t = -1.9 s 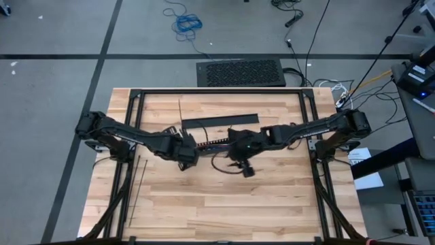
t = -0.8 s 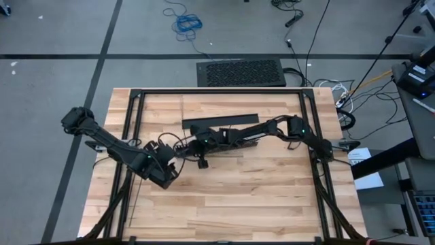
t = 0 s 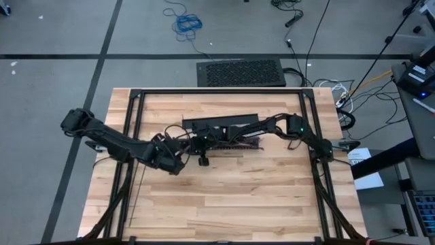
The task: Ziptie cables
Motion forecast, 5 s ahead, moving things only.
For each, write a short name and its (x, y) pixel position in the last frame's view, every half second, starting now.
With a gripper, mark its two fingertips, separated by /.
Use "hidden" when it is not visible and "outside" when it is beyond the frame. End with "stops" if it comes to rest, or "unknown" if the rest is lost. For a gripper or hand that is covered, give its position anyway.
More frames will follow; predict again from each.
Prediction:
black slotted cable duct: (219, 144) (218, 140) (218, 136) (217, 135) (217, 133) (219, 128) (225, 136) (227, 142) (227, 146) (228, 151) (228, 151)
bundle of coloured cables: (219, 144) (219, 142) (219, 140) (219, 139) (219, 137) (220, 133) (227, 139) (229, 143) (230, 147) (230, 151) (230, 152)
black zip tie: (188, 138) (190, 137) (191, 136) (189, 135) (188, 134) (189, 133) (192, 136) (188, 141) (183, 147) (178, 152) (180, 149)
black zip tie: (230, 142) (231, 151) (231, 157) (231, 156) (232, 154) (233, 148) (240, 153) (242, 159) (242, 165) (243, 170) (242, 170)
robot's left gripper: (174, 144)/(180, 152) (177, 139)/(183, 148) (178, 143)/(183, 151) (176, 142)/(182, 151) (176, 144)/(182, 152) (176, 144)/(182, 153) (176, 145)/(181, 154) (195, 152)/(198, 162) (203, 168)/(208, 176) (200, 173)/(205, 179) (201, 175)/(204, 178)
robot's right gripper: (187, 151)/(187, 151) (187, 144)/(187, 144) (215, 134)/(215, 132) (222, 141)/(221, 134) (221, 134)/(220, 126) (222, 126)/(222, 122) (226, 131)/(226, 131) (231, 144)/(231, 144) (229, 144)/(229, 144) (226, 146)/(226, 146) (225, 146)/(225, 146)

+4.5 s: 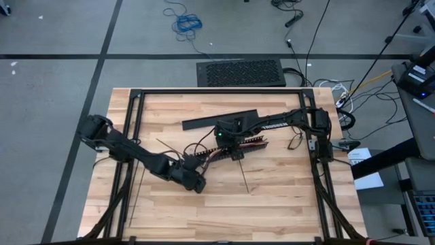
black zip tie: (178, 152) (180, 149) (182, 145) (184, 142) (187, 144) (190, 147) (191, 150) (189, 149) (196, 148) (204, 148) hidden
robot's left gripper: (200, 173)/(205, 179) (201, 175)/(204, 178) (190, 166)/(191, 167) (185, 163)/(186, 165) (187, 165)/(188, 167) (196, 164)/(197, 172) (190, 161)/(192, 170) (186, 157)/(189, 165) (203, 155)/(206, 164) (224, 153)/(226, 162) (233, 152)/(235, 160)
robot's right gripper: (226, 146)/(226, 146) (225, 146)/(225, 146) (228, 147)/(228, 147) (229, 147)/(229, 147) (230, 148)/(230, 148) (227, 154)/(225, 150) (221, 152)/(220, 147) (219, 149)/(218, 145) (239, 134)/(239, 132) (241, 154)/(241, 151) (245, 155)/(245, 151)

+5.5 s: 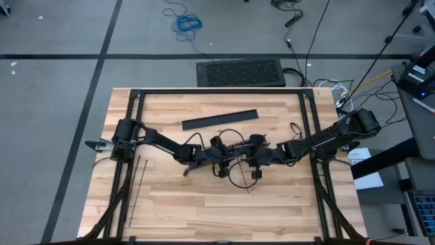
black slotted cable duct: (229, 152) (229, 152) (229, 152) (228, 150) (228, 150) (228, 148) (227, 147) (227, 147) (229, 148) (231, 158) (234, 167)
bundle of coloured cables: (227, 154) (227, 154) (227, 154) (226, 153) (226, 152) (226, 151) (225, 150) (225, 150) (226, 150) (228, 160) (232, 168)
black zip tie: (241, 170) (241, 170) (240, 168) (240, 165) (240, 158) (238, 157) (237, 155) (237, 155) (239, 157) (243, 161) (246, 169)
robot's left gripper: (233, 150)/(235, 157) (234, 154)/(234, 155) (232, 153)/(232, 154) (231, 152)/(231, 152) (230, 151)/(230, 151) (229, 149)/(229, 149) (228, 150)/(228, 150) (227, 150)/(227, 150) (230, 151)/(230, 151) (232, 157)/(233, 162) (230, 153)/(231, 158)
robot's right gripper: (240, 159)/(240, 154) (237, 158)/(237, 154) (236, 159)/(235, 154) (234, 157)/(233, 154) (233, 156)/(233, 156) (231, 157)/(231, 157) (231, 153)/(231, 153) (232, 152)/(232, 152) (234, 156)/(234, 156) (238, 161)/(238, 153) (240, 161)/(240, 152)

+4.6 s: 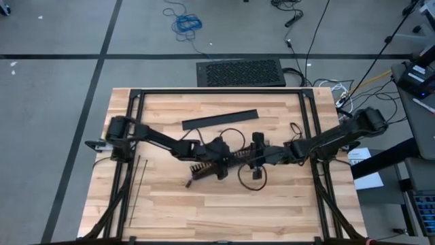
black slotted cable duct: (231, 161) (235, 169) (235, 168) (236, 168) (236, 168) (236, 168) (237, 167) (237, 167) (239, 166) stops
bundle of coloured cables: (228, 163) (232, 169) (233, 169) (233, 169) (234, 169) (234, 168) (235, 168) (236, 167) (238, 167) stops
black zip tie: hidden (219, 162) (210, 167) (201, 171) (197, 172) (198, 171) hidden hidden hidden hidden hidden
black zip tie: (243, 161) (247, 171) (248, 180) (249, 189) (250, 193) (251, 193) (250, 192) (249, 192) (250, 191) stops
robot's left gripper: (234, 157)/(235, 162) (227, 154)/(227, 160) (206, 154)/(206, 161) (194, 170)/(196, 176) (189, 172)/(192, 176) (191, 168)/(194, 173) (192, 167)/(194, 170) (193, 168)/(195, 171) (196, 163)/(197, 166) (199, 165)/(199, 165) (199, 170)/(199, 170)
robot's right gripper: (238, 160)/(238, 151) (240, 163)/(240, 154) (248, 172)/(246, 162) (227, 170)/(225, 162) (205, 180)/(202, 173) (195, 174)/(193, 167) (193, 171)/(193, 169) (195, 168)/(195, 168) (196, 168)/(196, 168) (196, 167)/(196, 167) (197, 162)/(197, 162)

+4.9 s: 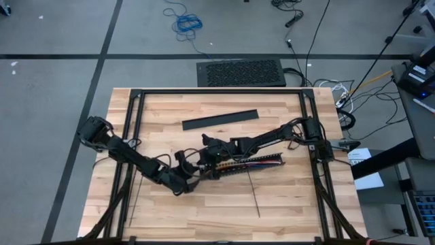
black zip tie: (254, 191) (254, 191) (254, 191) (255, 191) (257, 189) (259, 184) (260, 188) stops
robot's right gripper: (196, 163)/(196, 163) (198, 163)/(198, 163) (198, 163)/(198, 163) (198, 163)/(198, 163) (198, 163)/(198, 163) (199, 164)/(199, 164) (198, 162)/(198, 162) (202, 162)/(202, 162) (202, 166)/(201, 165) (205, 166)/(204, 158) (207, 173)/(207, 172)

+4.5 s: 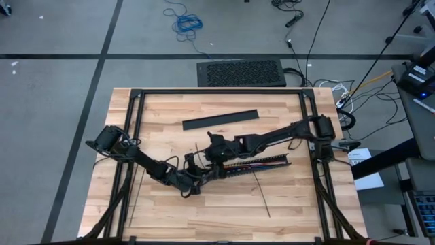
black slotted cable duct: (247, 167) (247, 166) (246, 165) (245, 165) (245, 167) (245, 168) (243, 170) (239, 172) stops
bundle of coloured cables: (247, 167) (247, 166) (246, 165) (245, 165) (245, 167) (245, 168) (243, 170) (239, 172) (236, 174) (237, 172) (238, 171)
black zip tie: (203, 163) hidden hidden hidden hidden (201, 167) (199, 167) (196, 167) (192, 167) (193, 163) (194, 160)
black zip tie: (262, 191) (262, 190) (262, 189) (262, 189) (261, 191) (259, 194) (256, 195) (253, 197) stops
robot's left gripper: (206, 171)/(206, 171) (206, 171)/(206, 171) (206, 172)/(206, 172) (205, 174)/(205, 174) (204, 174)/(204, 174) (204, 174)/(204, 174) (204, 174)/(204, 174) (204, 173)/(204, 173) (196, 172)/(196, 179) (193, 158)/(194, 166) (195, 170)/(195, 179)
robot's right gripper: (205, 166)/(204, 158) (207, 173)/(207, 172) (207, 173)/(207, 173) (207, 172)/(207, 172) (206, 170)/(205, 167) (202, 172)/(201, 168) (201, 168)/(201, 167) (201, 167)/(201, 167) (206, 163)/(206, 157) (210, 162)/(210, 154) (237, 154)/(239, 149)

